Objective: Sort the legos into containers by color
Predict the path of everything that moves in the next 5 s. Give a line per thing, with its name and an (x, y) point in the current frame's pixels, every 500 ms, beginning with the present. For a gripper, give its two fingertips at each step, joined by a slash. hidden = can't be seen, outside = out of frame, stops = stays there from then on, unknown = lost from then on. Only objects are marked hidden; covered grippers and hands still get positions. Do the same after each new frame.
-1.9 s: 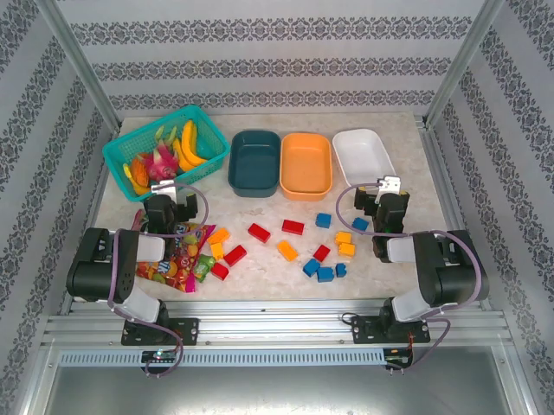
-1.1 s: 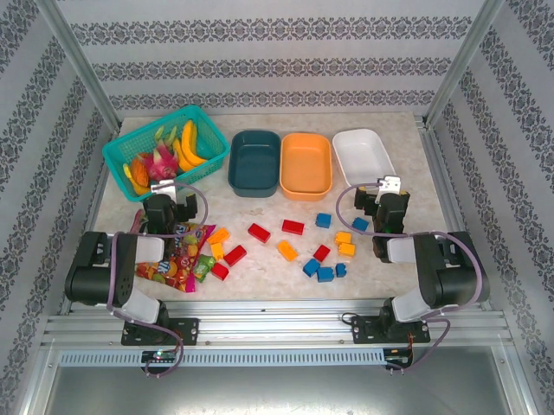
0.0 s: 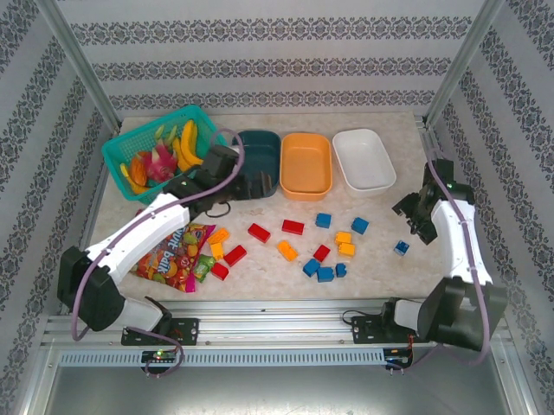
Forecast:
small blue lego brick: (402, 247) (402, 247) (402, 247) (401, 244) (386, 204) (367, 173) (358, 172) hidden (356, 173) stops
robot's left gripper: (234, 185)/(264, 183) (265, 218)/(293, 224) (269, 218)/(296, 225) (269, 217)/(296, 225) (273, 198)/(301, 202) (265, 156)/(294, 152) (251, 162)/(281, 154) (226, 214)/(252, 201) (210, 253)/(230, 236) (206, 277)/(219, 259) (214, 279)/(225, 263)
robot's right gripper: (401, 214)/(420, 234) (392, 236)/(411, 249) (394, 245)/(411, 256) (395, 246)/(403, 251) (379, 207)/(388, 212) (362, 166)/(370, 171) (354, 162)/(369, 172) (326, 147)/(345, 153) (296, 226)/(312, 222) (285, 242)/(299, 236) (282, 245)/(298, 238)

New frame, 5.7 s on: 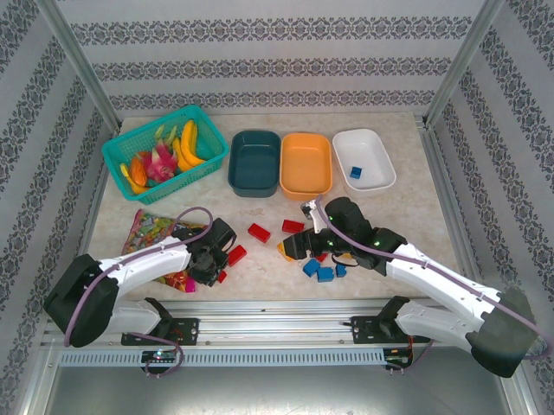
short red lego brick: (218, 274) (239, 208) (253, 170) (256, 175) (256, 175) (256, 175) (256, 175) (256, 175) hidden (256, 175) (256, 175)
square orange lego brick: (346, 250) (346, 250) (346, 250) (346, 250) (346, 250) (347, 250) (348, 249) (350, 247) hidden (308, 171) (308, 170)
robot's left gripper: (214, 278)/(220, 269) (228, 216)/(236, 209) (248, 162)/(257, 157) (246, 173)/(264, 165) (240, 141)/(264, 131) (249, 211)/(274, 209) (242, 221)/(266, 219) (241, 220)/(266, 217) (241, 185)/(267, 179) (233, 173)/(258, 164) (217, 211)/(242, 200)
robot's right gripper: (283, 245)/(299, 239) (290, 207)/(310, 204) (313, 176)/(335, 183) (329, 196)/(352, 208) (337, 212)/(361, 223) (339, 243)/(361, 250) (338, 249)/(356, 255) (344, 246)/(354, 249) (311, 186)/(321, 188) (301, 174)/(315, 177) (297, 153)/(316, 156)

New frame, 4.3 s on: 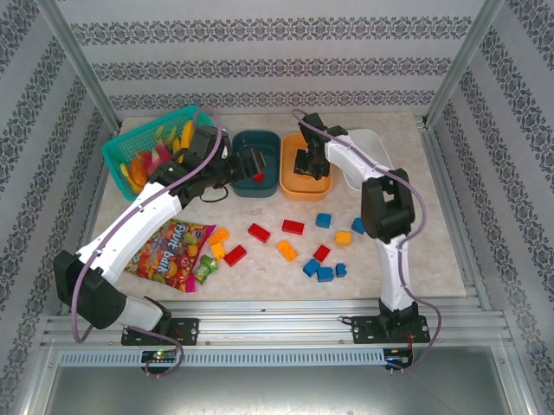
long red lego brick: (235, 255) (235, 255) (235, 255) (235, 255) (235, 255) (235, 246) (241, 196) (245, 167) (241, 174) (238, 179) hidden
robot's left gripper: (234, 172)/(259, 163) (224, 190)/(249, 179) (217, 247)/(241, 235) (235, 241)/(258, 242) (234, 244)/(252, 253) (231, 255)/(242, 261) (246, 210)/(255, 213) (241, 161)/(250, 162) (235, 173)/(252, 173) (241, 155)/(264, 151) (245, 179)/(268, 173)
robot's right gripper: (302, 172)/(310, 175) (296, 163)/(313, 167) (284, 202)/(303, 199) (287, 230)/(305, 225) (316, 230)/(334, 229) (318, 231)/(335, 233) (317, 218)/(335, 220) (314, 179)/(331, 185) (328, 176)/(347, 186) (352, 203)/(373, 215) (352, 222)/(365, 230)

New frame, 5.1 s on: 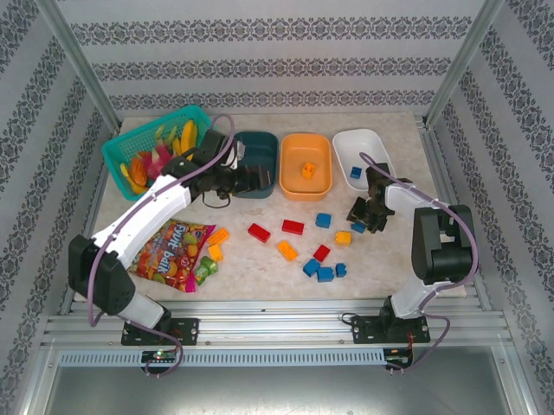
square blue lego brick: (359, 226) hidden (371, 171) stops
short orange lego brick: (215, 252) (215, 252) (215, 252) (215, 252) (215, 253) (215, 253) (216, 253) (219, 248) (232, 221) hidden (294, 182)
long orange lego brick: (218, 236) (218, 236) (218, 236) (218, 236) (218, 236) hidden hidden hidden hidden (225, 220) (225, 220)
robot's left gripper: (243, 189)/(266, 183) (244, 191)/(265, 183) (252, 176)/(273, 167) (238, 189)/(261, 179) (216, 220)/(240, 210) (210, 244)/(232, 235) (210, 256)/(226, 250) (210, 257)/(221, 253) (237, 209)/(246, 206) (286, 171)/(295, 170) (289, 178)/(305, 176)
robot's right gripper: (353, 222)/(363, 228) (364, 173)/(374, 178) (367, 168)/(377, 173) (364, 149)/(380, 158) (328, 146)/(346, 149) (296, 216)/(312, 214) (292, 217)/(307, 216) (288, 218)/(302, 217) (316, 192)/(333, 195) (331, 167)/(347, 176) (332, 171)/(348, 179)

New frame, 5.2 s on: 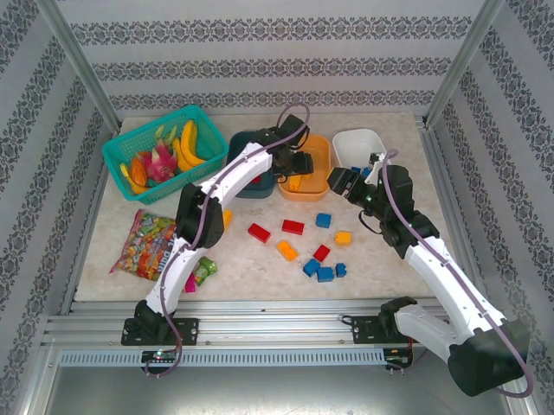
long red lego brick: (259, 233) (259, 233) (259, 233) (262, 229) (264, 206) (265, 178) (269, 179) (269, 179) (269, 179) hidden hidden
square blue lego brick: (323, 220) (323, 220) hidden hidden hidden (323, 220) (323, 220) (323, 220) hidden (361, 165) (361, 169)
robot's left gripper: (288, 173)/(306, 171) (241, 198)/(261, 187) (248, 233)/(264, 216) (260, 235)/(266, 229) (266, 174)/(273, 170) (262, 169)/(269, 168) (255, 168)/(275, 165) (251, 180)/(277, 176) (244, 202)/(269, 197) (264, 186)/(288, 181) (275, 180)/(298, 174)
robot's right gripper: (331, 173)/(347, 181) (294, 198)/(312, 194) (282, 217)/(300, 210) (285, 220)/(302, 213) (292, 202)/(310, 199) (298, 184)/(316, 185) (316, 204)/(336, 208) (314, 214)/(334, 218) (320, 217)/(331, 219) (349, 168)/(361, 172) (354, 178)/(365, 182)

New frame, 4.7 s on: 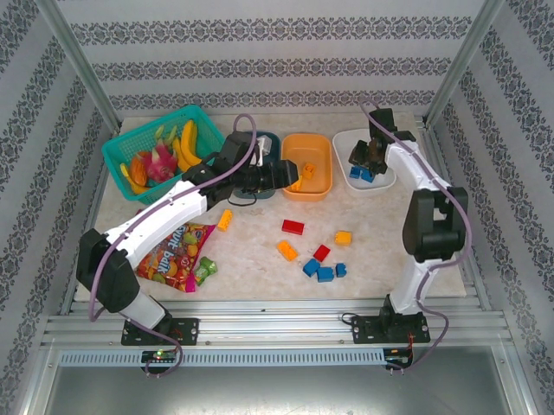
long orange lego brick: (225, 220) (225, 220) (225, 220) (225, 220) hidden (225, 220) (225, 220) (235, 213) (278, 186) (309, 175) (314, 182)
square blue lego brick: (361, 165) (360, 171) (360, 177) hidden (359, 182) (359, 182) (359, 182) (359, 182) hidden hidden hidden
robot's left gripper: (273, 181)/(296, 176) (275, 180)/(298, 175) (274, 181)/(298, 175) (250, 191)/(275, 186) (228, 225)/(254, 222) (217, 213)/(235, 214) (222, 219)/(233, 221) (229, 213)/(235, 214) (273, 168)/(279, 167) (311, 167)/(316, 167) (310, 173)/(325, 173)
robot's right gripper: (356, 161)/(366, 166) (353, 178)/(366, 184) (359, 155)/(375, 162) (341, 170)/(358, 174) (298, 242)/(314, 238) (295, 243)/(310, 240) (293, 232)/(309, 229) (308, 207)/(323, 209) (333, 172)/(345, 180) (338, 169)/(350, 179) (341, 179)/(354, 190)

